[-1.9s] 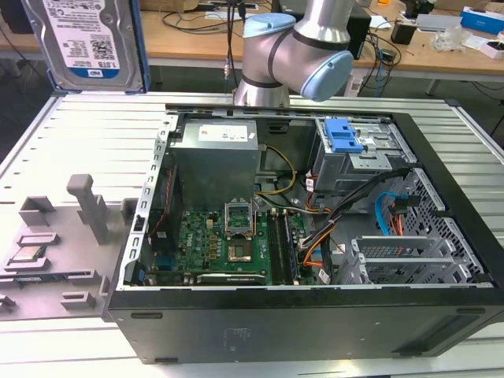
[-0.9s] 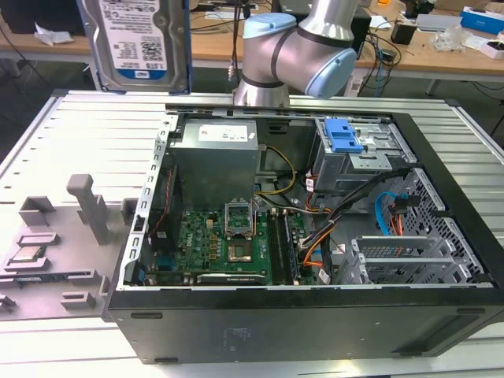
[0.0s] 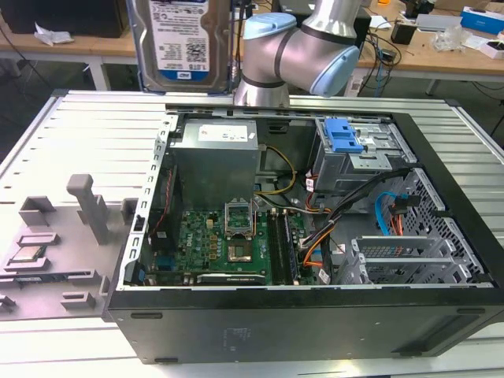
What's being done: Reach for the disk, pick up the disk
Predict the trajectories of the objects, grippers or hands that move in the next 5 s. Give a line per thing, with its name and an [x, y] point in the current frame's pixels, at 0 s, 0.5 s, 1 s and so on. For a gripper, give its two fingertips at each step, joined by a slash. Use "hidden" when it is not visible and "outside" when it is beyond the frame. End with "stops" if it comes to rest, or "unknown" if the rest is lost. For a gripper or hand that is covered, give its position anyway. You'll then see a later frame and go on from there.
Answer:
hard disk in blue caddy: [181, 31] [203, 31] [224, 32] [249, 33] [270, 34] [293, 35] [314, 36] [328, 37] [328, 38] [326, 46] [324, 54]
black two-finger gripper: outside outside outside [234, 4]/[234, 0] [258, 5]/[257, 0] [283, 6]/[281, 0] [305, 8]/[302, 1] [321, 9]/[318, 2] [321, 10]/[318, 2] [318, 20]/[315, 9] [316, 29]/[313, 18]

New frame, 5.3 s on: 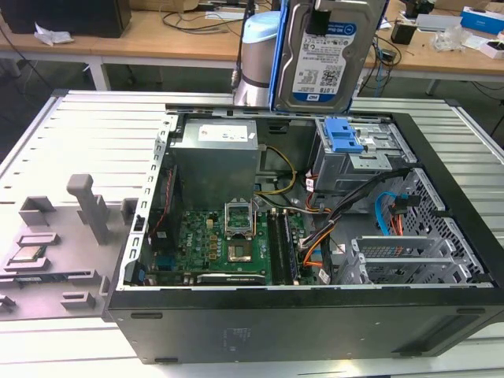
hard disk in blue caddy: [324, 57] [322, 62] [321, 66] [320, 70] [319, 75] [320, 81] [322, 87] [322, 95] [322, 104] [323, 113] [325, 118]
black two-finger gripper: [316, 34]/[313, 22] [314, 40]/[312, 28] [313, 46]/[311, 34] [313, 50]/[310, 38] [312, 56]/[309, 44] [313, 63]/[310, 50] [315, 70]/[312, 56] [315, 79]/[311, 65] [315, 89]/[312, 74] [316, 98]/[313, 83] [318, 104]/[314, 89]

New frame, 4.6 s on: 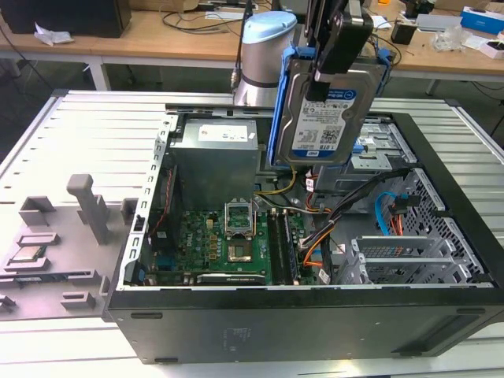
hard disk in blue caddy: [324, 114] [325, 119] [326, 123] [327, 128] [329, 133] [331, 139] [333, 145] [334, 150] [336, 156] [338, 161] [340, 166]
black two-finger gripper: [317, 100]/[313, 85] [318, 105]/[315, 90] [319, 110]/[316, 94] [320, 115]/[317, 99] [322, 120]/[318, 104] [324, 127]/[320, 110] [326, 134]/[322, 117] [327, 140]/[324, 122] [329, 145]/[325, 127] [331, 151]/[327, 132] [333, 156]/[329, 137]

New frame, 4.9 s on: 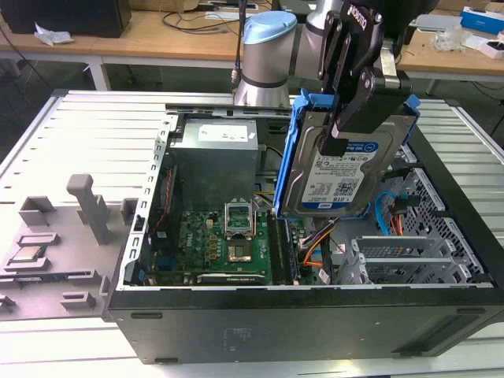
hard disk in blue caddy: [339, 165] [342, 170] [344, 176] [346, 183] [348, 190] [350, 197] [353, 204] [363, 208] [376, 207] [395, 207] [409, 207]
black two-finger gripper: [332, 155]/[328, 136] [334, 162]/[330, 142] [337, 168]/[332, 148] [339, 175]/[334, 155] [341, 183]/[336, 162] [343, 191]/[338, 169] [346, 199]/[341, 177] [355, 203]/[350, 180] [370, 202]/[364, 180] [391, 202]/[384, 180] [407, 202]/[398, 180]

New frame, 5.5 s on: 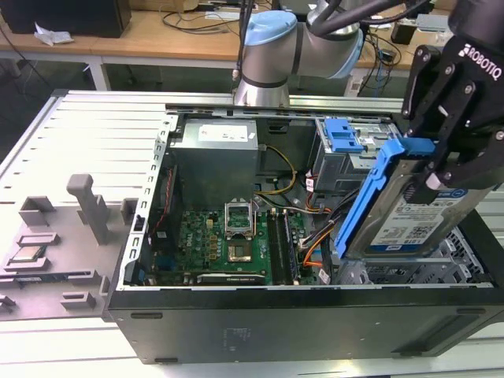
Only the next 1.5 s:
hard disk in blue caddy: [421, 207] [430, 207] [439, 208] [448, 208]
black two-finger gripper: [420, 202]/[410, 180] [430, 203]/[420, 181] [440, 203]/[429, 181] [450, 204]/[439, 181]

